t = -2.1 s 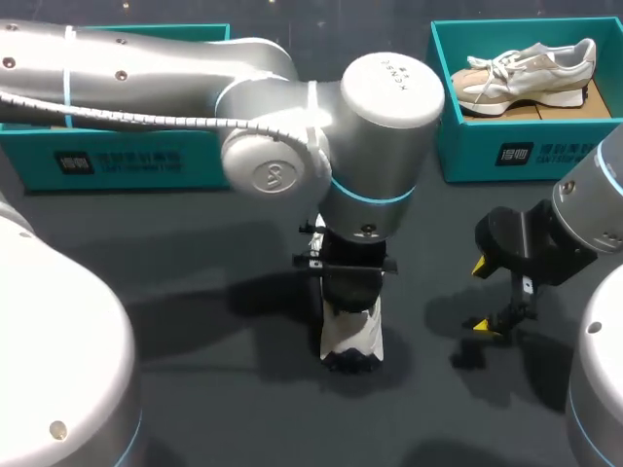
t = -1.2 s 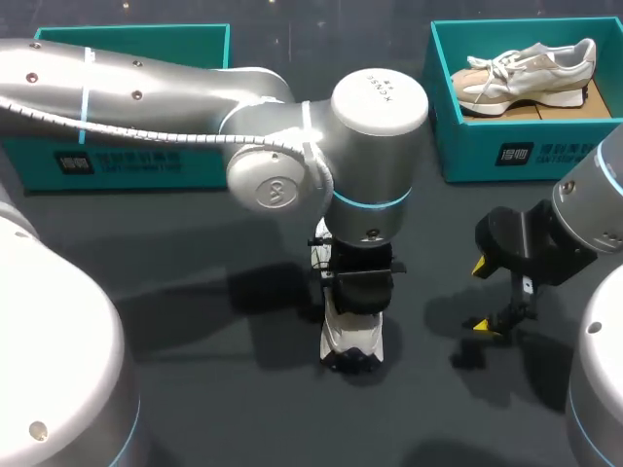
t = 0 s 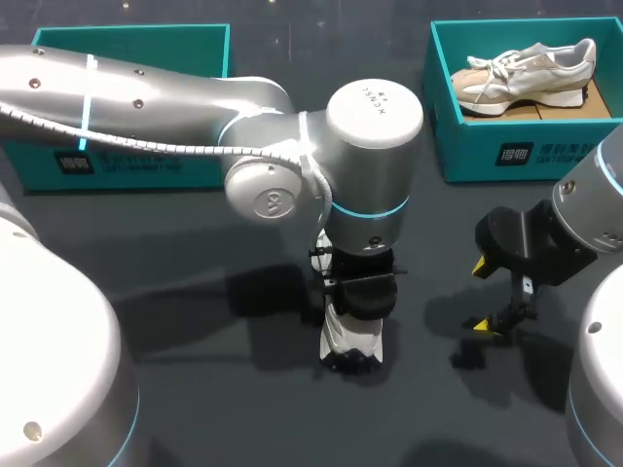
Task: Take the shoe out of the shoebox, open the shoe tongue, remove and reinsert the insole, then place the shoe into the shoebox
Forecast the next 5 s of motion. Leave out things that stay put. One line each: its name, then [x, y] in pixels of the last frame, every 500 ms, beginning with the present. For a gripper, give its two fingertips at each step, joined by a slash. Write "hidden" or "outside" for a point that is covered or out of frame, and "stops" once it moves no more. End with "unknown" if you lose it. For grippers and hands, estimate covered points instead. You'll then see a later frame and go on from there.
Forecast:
robot's left gripper: [354, 315]/[354, 315] [346, 323]/[346, 323] [358, 313]/[358, 313] [358, 292]/[358, 292] [354, 283]/[354, 283] [364, 281]/[353, 283] [364, 275]/[345, 276] [372, 279]/[331, 281] [381, 270]/[326, 275] [380, 265]/[330, 269] [376, 254]/[329, 256]

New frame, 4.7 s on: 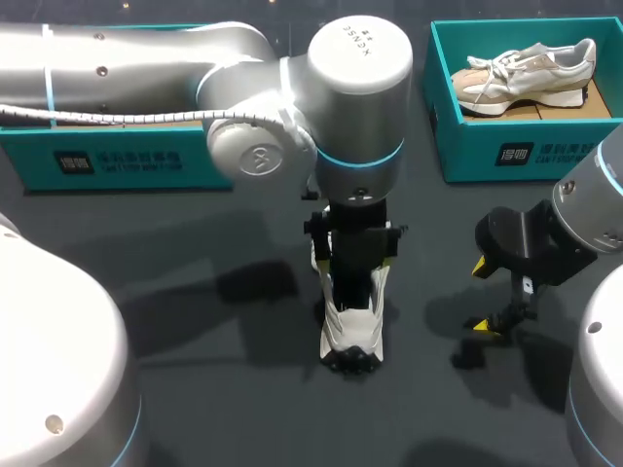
robot's left gripper: [378, 263]/[331, 266] [373, 243]/[329, 246] [365, 206]/[326, 209] [355, 180]/[332, 182] [359, 196]/[340, 199] [358, 233]/[343, 235] [363, 251]/[348, 252] [358, 277]/[344, 278] [367, 270]/[348, 272] [365, 247]/[319, 266] [370, 252]/[317, 277]

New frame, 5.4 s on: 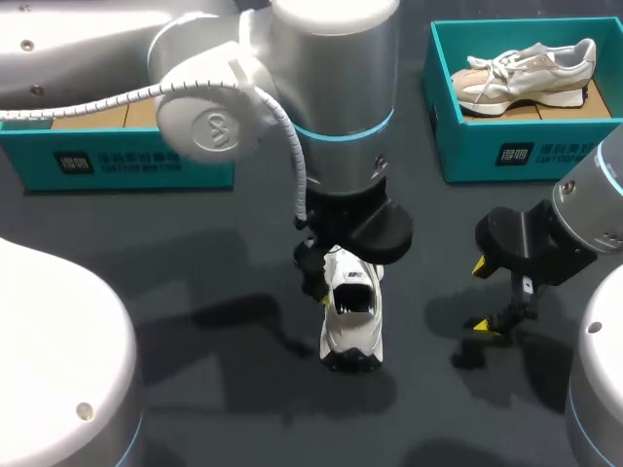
white sneaker with black logo: [349, 287] [349, 287] [349, 287] [349, 287] [349, 287] [349, 286] [347, 284] [349, 274] [337, 231] [294, 155] [261, 100]
robot's left gripper: [363, 259]/[324, 301] [362, 279]/[341, 331] [354, 299]/[347, 352] [354, 319]/[352, 362] [354, 336]/[356, 370] [355, 343]/[357, 372] [352, 348]/[353, 369] [357, 352]/[357, 360] [345, 315]/[344, 323] [296, 227]/[295, 235] [252, 172]/[250, 179]

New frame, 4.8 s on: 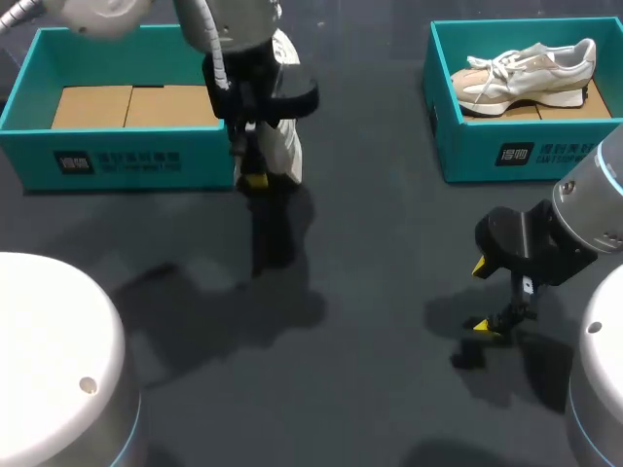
white sneaker with black logo: [269, 110] [249, 86] [151, 34] [132, 22] [113, 10] [96, 2] [92, 8] [88, 14] [88, 27] [95, 50] [101, 73]
robot's left gripper: [261, 177]/[260, 184] [232, 152]/[229, 159] [125, 80]/[122, 86] [113, 69]/[109, 75] [55, 39]/[52, 44] [49, 36]/[46, 40] [18, 29]/[12, 33] [6, 38]/outside outside outside [12, 70]/[3, 68]

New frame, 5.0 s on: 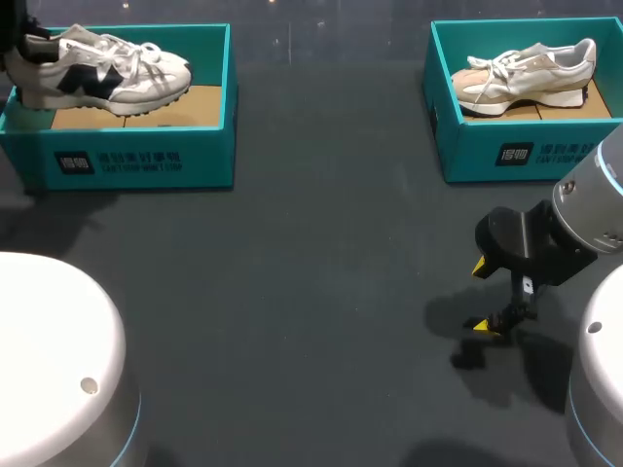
white sneaker with black logo: [101, 73] [113, 91] [120, 105] [127, 118] [132, 125] stops
robot's left gripper: [12, 70]/[3, 68] [28, 88]/[20, 86] [38, 103]/[30, 101] [47, 117]/[38, 114] [52, 131]/[45, 129] [59, 135]/[51, 133] [68, 138]/[41, 132] [73, 110]/[32, 105] [49, 79]/outside [23, 57]/outside [24, 58]/outside
robot's right gripper: [479, 332]/[477, 282] [479, 332]/[477, 282] [479, 332]/[477, 282] [479, 332]/[477, 282] [479, 332]/[477, 282] [479, 332]/[477, 282] [479, 332]/[477, 282] [479, 332]/[477, 282] [479, 332]/[477, 282] [479, 332]/[477, 282] [480, 280]/[492, 237]

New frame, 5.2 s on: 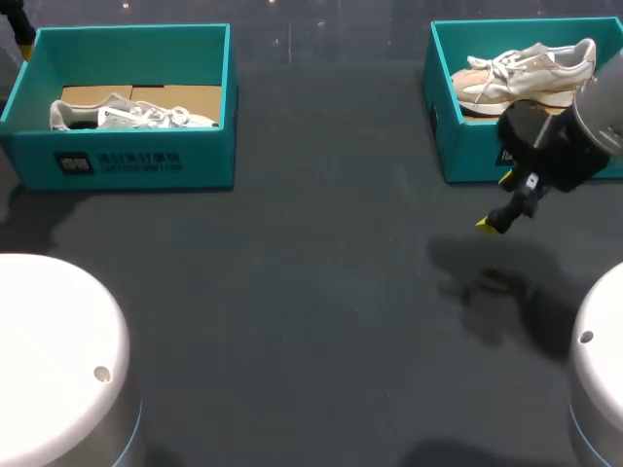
robot's right gripper: [481, 232]/[500, 194] [483, 212]/[501, 176] [528, 126]/[561, 103] [531, 113]/[570, 95] [541, 63]/[589, 55] [547, 41]/[596, 40] [556, 39]/[602, 37] [561, 42]/[607, 38] [568, 47]/[612, 43] [573, 56]/[613, 51] [573, 62]/[604, 58]

